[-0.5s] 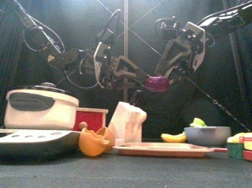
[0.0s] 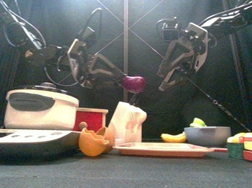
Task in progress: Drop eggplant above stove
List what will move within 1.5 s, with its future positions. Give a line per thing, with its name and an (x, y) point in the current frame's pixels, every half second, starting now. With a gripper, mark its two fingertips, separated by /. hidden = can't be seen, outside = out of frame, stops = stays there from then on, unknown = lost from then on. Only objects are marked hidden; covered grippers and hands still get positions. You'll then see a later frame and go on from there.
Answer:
purple eggplant: (133, 84) (90, 100) hidden hidden
white pot with lid: (42, 108) (42, 108) (46, 106) (50, 108)
left gripper: (125, 78)/(122, 84) (84, 92)/(80, 97) (59, 111)/(56, 114) (60, 113)/(55, 116)
right gripper: (159, 75)/(161, 90) (159, 78)/(161, 92) (159, 83)/(161, 97) (159, 85)/(161, 98)

